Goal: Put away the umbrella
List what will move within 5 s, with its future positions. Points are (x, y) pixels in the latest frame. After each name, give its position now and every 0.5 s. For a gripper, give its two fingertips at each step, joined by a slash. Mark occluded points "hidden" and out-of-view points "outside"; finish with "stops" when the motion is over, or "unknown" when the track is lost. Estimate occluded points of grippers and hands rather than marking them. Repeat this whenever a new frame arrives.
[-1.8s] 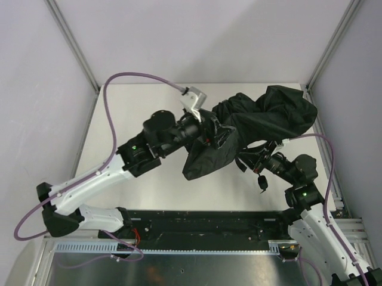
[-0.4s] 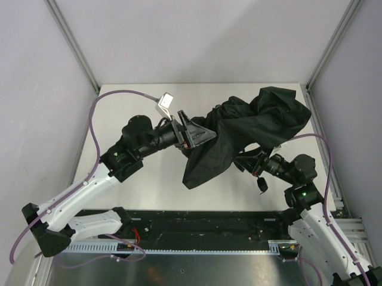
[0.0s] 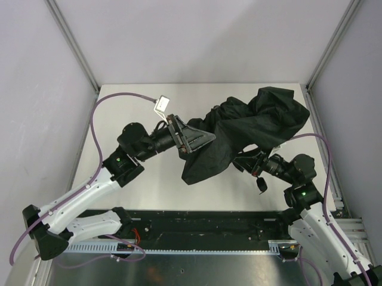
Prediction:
black folding umbrella: (244, 131) (242, 129) (239, 127) (238, 125) (234, 129) (211, 132) (200, 131) (200, 132) (200, 132) (200, 132) (201, 135)
robot's left gripper: (207, 131)/(215, 134) (210, 121)/(221, 125) (212, 116)/(225, 119) (216, 113)/(227, 119) (217, 119)/(219, 120) (189, 123)/(193, 124) (177, 125)/(182, 125) (181, 125)/(185, 126) (183, 122)/(186, 123) (183, 122)/(186, 123) (183, 124)/(186, 126)
robot's right gripper: (232, 156)/(232, 156) (230, 158)/(230, 157) (227, 159)/(227, 158) (226, 158)/(227, 158) (222, 165)/(222, 165) (216, 170)/(224, 161) (216, 161)/(225, 150) (245, 125)/(254, 127) (197, 162)/(197, 162) (186, 165)/(188, 163) (214, 161)/(220, 150)

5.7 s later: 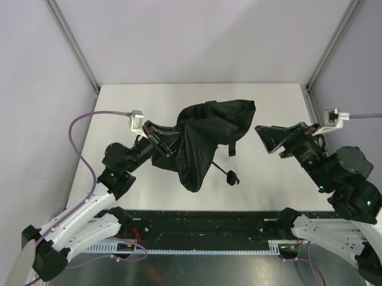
black folding umbrella: (204, 139) (202, 140) (197, 141) (194, 140) (195, 139) (197, 142) (199, 146) (201, 149) (197, 151) (191, 156) (187, 155)
robot's left gripper: (187, 128)/(189, 131) (187, 128)/(189, 131) (183, 126)/(185, 128) (178, 126)/(180, 128) (178, 126)/(180, 128) (177, 119)/(179, 120) (179, 128)/(181, 130) (185, 133)/(187, 135) (188, 134)/(189, 136) (192, 137)/(192, 141) (193, 139)/(194, 143)
robot's right gripper: (255, 125)/(269, 126) (231, 124)/(232, 124) (191, 173)/(191, 172) (222, 160)/(230, 151) (212, 138)/(215, 137) (185, 167)/(185, 167) (210, 165)/(218, 158) (229, 152)/(241, 139) (196, 151)/(211, 135) (187, 162)/(198, 143) (179, 162)/(189, 142)

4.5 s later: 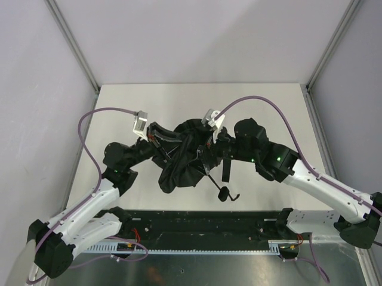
black folding umbrella: (191, 156) (187, 155) (182, 154) (189, 147) (214, 128) (241, 103) (230, 111) (208, 147) (203, 153) (200, 158) (200, 160)
robot's left gripper: (192, 138)/(193, 142) (193, 139)/(194, 143) (193, 138)/(193, 143) (195, 139)/(195, 144) (187, 118)/(188, 138) (152, 117)/(165, 128) (143, 145)/(158, 144) (146, 169)/(159, 159) (150, 184)/(160, 167) (167, 178)/(172, 161) (173, 165)/(176, 151)
robot's right gripper: (186, 163)/(198, 143) (177, 162)/(187, 142) (173, 157)/(178, 144) (175, 157)/(179, 145) (206, 151)/(210, 142) (245, 87)/(255, 83) (212, 120)/(213, 113) (198, 162)/(198, 155) (197, 166)/(198, 158) (193, 170)/(194, 163) (191, 170)/(193, 164)

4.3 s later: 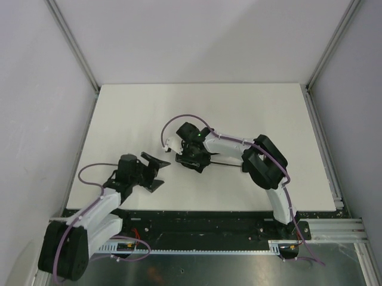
black folding umbrella: (201, 157) (200, 160) (200, 162) (199, 164) (199, 165) stops
robot's left gripper: (163, 180)/(169, 164) (171, 166)/(174, 151) (177, 166)/(181, 152) (182, 165)/(186, 153) (185, 160)/(187, 156) (184, 160)/(186, 156) (183, 162)/(186, 158) (182, 164)/(185, 159) stops
robot's right gripper: (194, 168)/(195, 162) (192, 169)/(194, 163) (190, 173)/(192, 168) (190, 176)/(192, 171) (191, 175)/(193, 171) (190, 176)/(193, 170) (188, 168)/(199, 153) (210, 153)/(229, 153) (226, 160)/(237, 173) (230, 146)/(230, 146) (213, 118)/(213, 118)

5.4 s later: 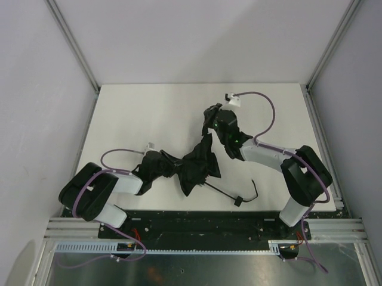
robot's left gripper: (181, 165)/(184, 161) (181, 166)/(184, 162) (181, 166)/(184, 162) (180, 168)/(183, 163) (179, 169)/(182, 164) (180, 169)/(183, 164) (179, 167)/(181, 162) (165, 168)/(173, 153) (164, 166)/(170, 151) (179, 172)/(186, 158) (182, 164)/(186, 151)
robot's right gripper: (206, 112)/(206, 112) (222, 125)/(224, 126) (210, 126)/(226, 125) (194, 157)/(211, 144) (183, 186)/(190, 170) (188, 180)/(193, 165) (189, 173)/(191, 168) (182, 173)/(184, 168) (183, 170)/(185, 167) (187, 169)/(189, 167) (188, 168)/(190, 166)

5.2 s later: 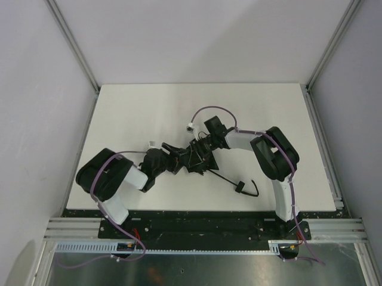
robot's left gripper: (185, 161)/(189, 151) (186, 159)/(188, 154) (187, 160)/(189, 155) (187, 162)/(189, 157) (185, 162)/(188, 157) (181, 164)/(188, 153) (174, 167)/(181, 153) (185, 163)/(192, 150) (191, 159)/(194, 153) stops
robot's right gripper: (189, 167)/(191, 165) (189, 167)/(191, 165) (185, 171)/(195, 162) (187, 174)/(196, 160) (190, 166)/(194, 161) (188, 167)/(192, 162) (188, 165)/(192, 162) (190, 164)/(193, 163) (192, 164)/(195, 163) (192, 165)/(199, 162) (193, 171)/(202, 161)

